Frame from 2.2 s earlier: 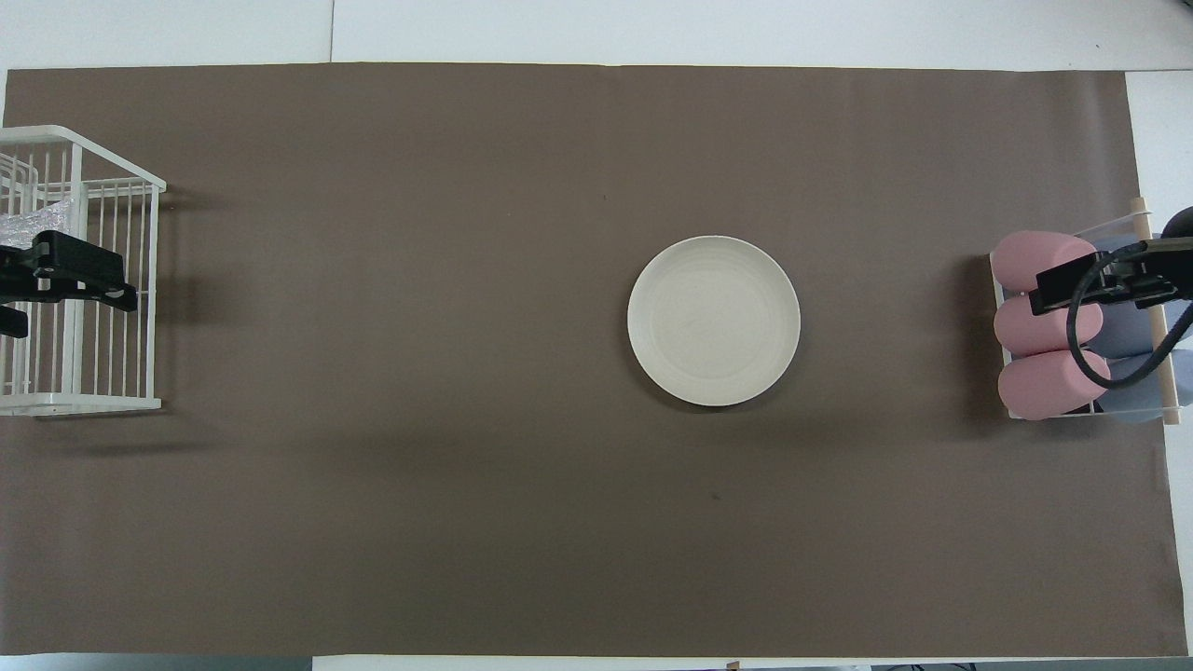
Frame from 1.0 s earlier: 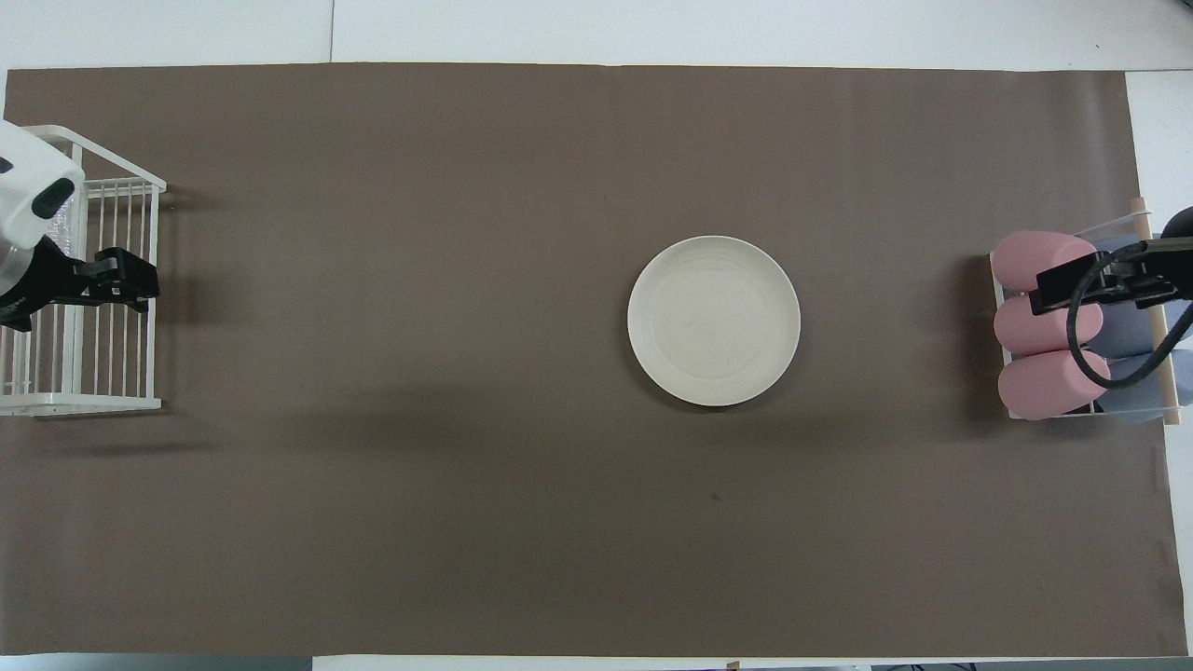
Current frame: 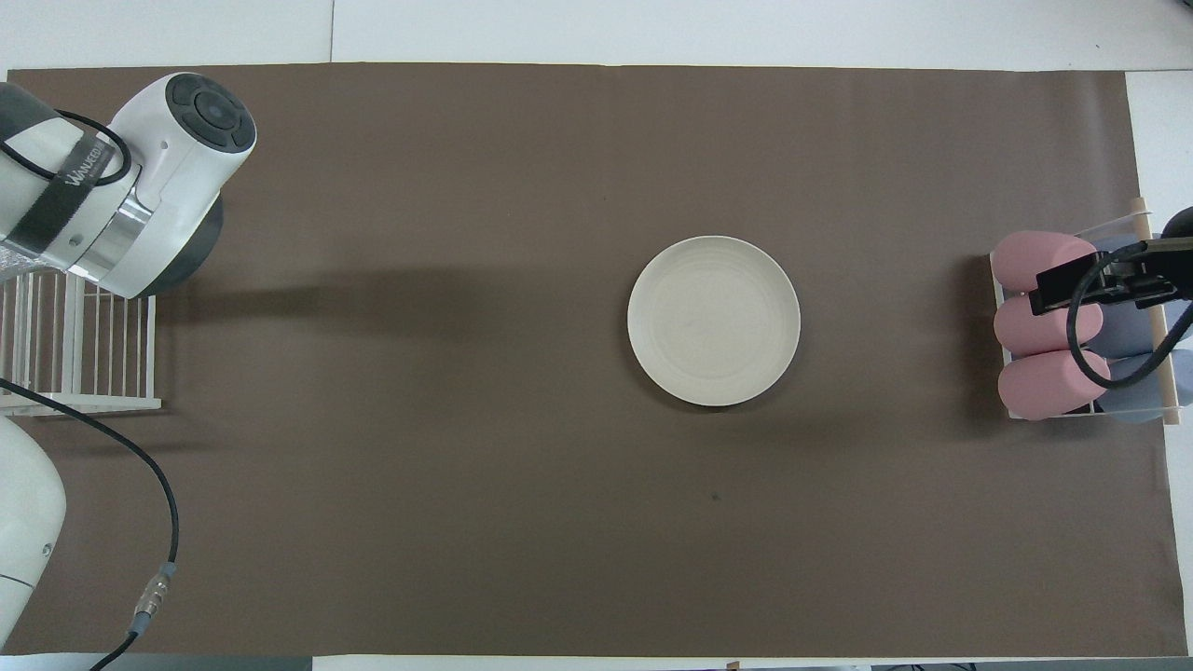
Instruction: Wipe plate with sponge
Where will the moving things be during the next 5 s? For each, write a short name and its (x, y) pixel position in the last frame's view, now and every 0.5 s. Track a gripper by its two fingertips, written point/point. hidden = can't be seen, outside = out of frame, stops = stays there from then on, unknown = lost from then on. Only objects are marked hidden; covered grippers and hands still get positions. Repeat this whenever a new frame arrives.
silver mesh sponge: (26, 231) (26, 231) (26, 232) (26, 235) (39, 249) (125, 281) (265, 317) (385, 369) (491, 416) (565, 459) (580, 474)
robot's left gripper: (108, 247)/(9, 224) (86, 224)/outside (84, 222)/outside (44, 221)/(39, 221) (62, 228)/(56, 228) (168, 252)/(163, 254) (226, 287)/(224, 290) (335, 349)/(334, 352) (453, 396)/(453, 398) (530, 447)/(529, 448) (543, 452)/(543, 452)
robot's right gripper: (1137, 294)/(1038, 301) (1137, 294)/(1038, 301) (1137, 295)/(1038, 300) (1137, 295)/(1038, 300) (1133, 299)/(1032, 295) (1111, 314)/(1011, 282) (1060, 336)/(979, 267) (999, 353)/(932, 271) (907, 382)/(863, 285) (786, 446)/(756, 341) (653, 496)/(640, 390)

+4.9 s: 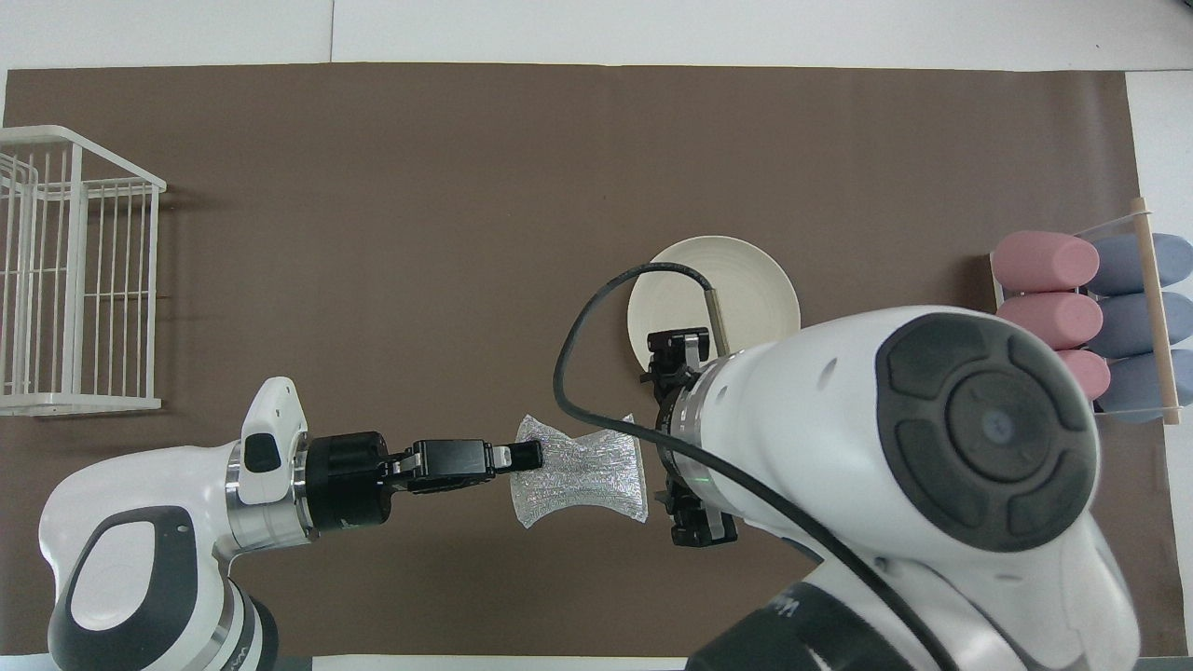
silver mesh sponge: (580, 473) (583, 475) (580, 473) (577, 474) (572, 480) (579, 473) (616, 407) (648, 347) (658, 347) stops
robot's left gripper: (538, 450)/(538, 450) (546, 453)/(546, 453) (546, 453)/(545, 453) (546, 453)/(545, 454) (547, 458)/(547, 458) (539, 454)/(535, 465) (489, 443)/(471, 462) (439, 457)/(399, 468) (370, 464)/(314, 466) (347, 467)/(283, 470) (341, 462)/(277, 468)
robot's right gripper: (668, 487)/(653, 381) (618, 514)/(607, 409) (608, 526)/(596, 425) (596, 512)/(585, 452) (588, 482)/(585, 471) (599, 471)/(596, 462) (668, 354)/(665, 347) (658, 344)/(656, 338) (681, 339)/(679, 334) (736, 314)/(733, 309) (678, 337)/(676, 332)

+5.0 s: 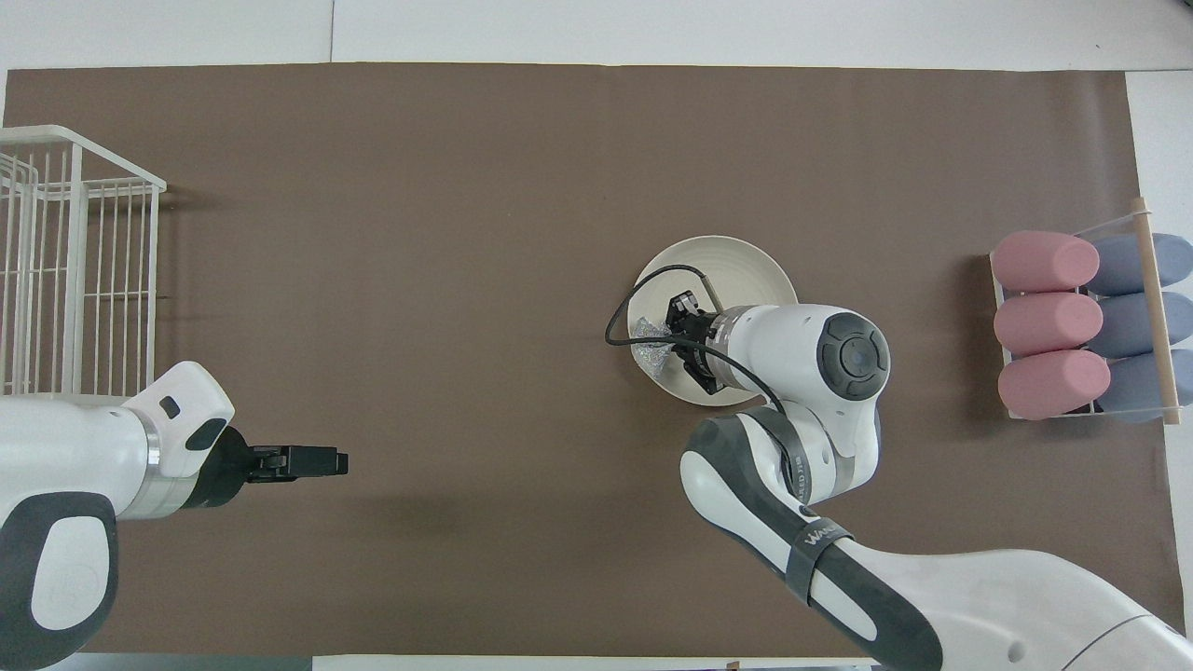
silver mesh sponge: (658, 349) (693, 325) (724, 315) (698, 331) (664, 349) (660, 373) (638, 433) (615, 449) stops
robot's left gripper: (341, 462)/(277, 468) (340, 461)/(276, 467) (339, 457)/(275, 464) (340, 455)/(276, 463) (340, 455)/(276, 463) (369, 435)/(317, 456) (401, 382)/(383, 423) (494, 424)/(478, 458) (602, 461)/(571, 486) (608, 428)/(579, 457) (615, 432)/(602, 445)
robot's right gripper: (671, 340)/(669, 335) (699, 324)/(697, 319) (736, 310)/(733, 304) (685, 334)/(682, 328) (672, 348)/(670, 342) (702, 388)/(699, 379) (656, 440)/(653, 430) (642, 447)/(640, 438) stops

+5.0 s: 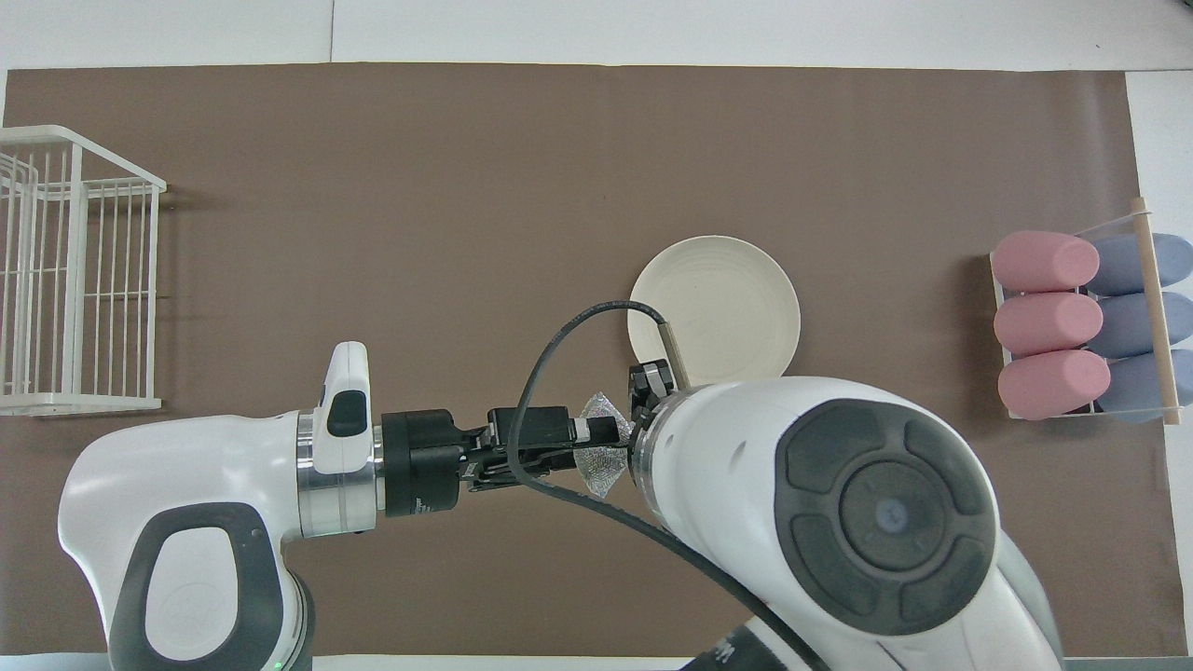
silver mesh sponge: (617, 445) (617, 447) (616, 439) (536, 439) (401, 431) (279, 417) (186, 414) hidden hidden (26, 254) (26, 254)
robot's left gripper: (614, 434)/(603, 444) (605, 439)/(603, 441) (596, 441)/(594, 443) (499, 440)/(496, 442) (381, 426)/(377, 428) (251, 416)/(245, 417) (135, 366)/(128, 366) (14, 294)/(6, 294) (21, 255)/(14, 255) (39, 247)/(32, 246) (39, 247)/(30, 247)
robot's right gripper: (644, 445)/(641, 436) (655, 455)/(643, 413) (809, 417)/(733, 350) (995, 329)/(901, 308) (1048, 314)/(953, 306) (1122, 275)/(1022, 273) (1108, 281)/(1009, 284) (1142, 294)/(1043, 293) stops

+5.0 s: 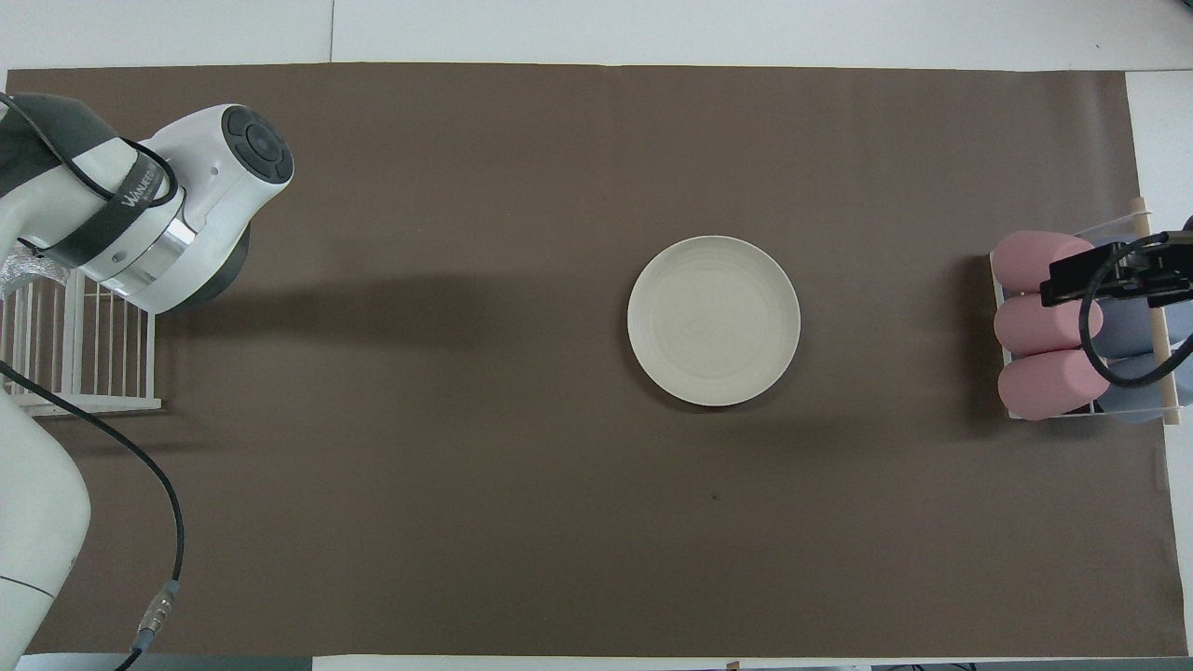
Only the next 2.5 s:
robot's left gripper: (39, 247)/(30, 247) (75, 247)/outside (112, 252)/(15, 251) (140, 262)/(38, 283) (110, 300)/(6, 335) (99, 328)/outside

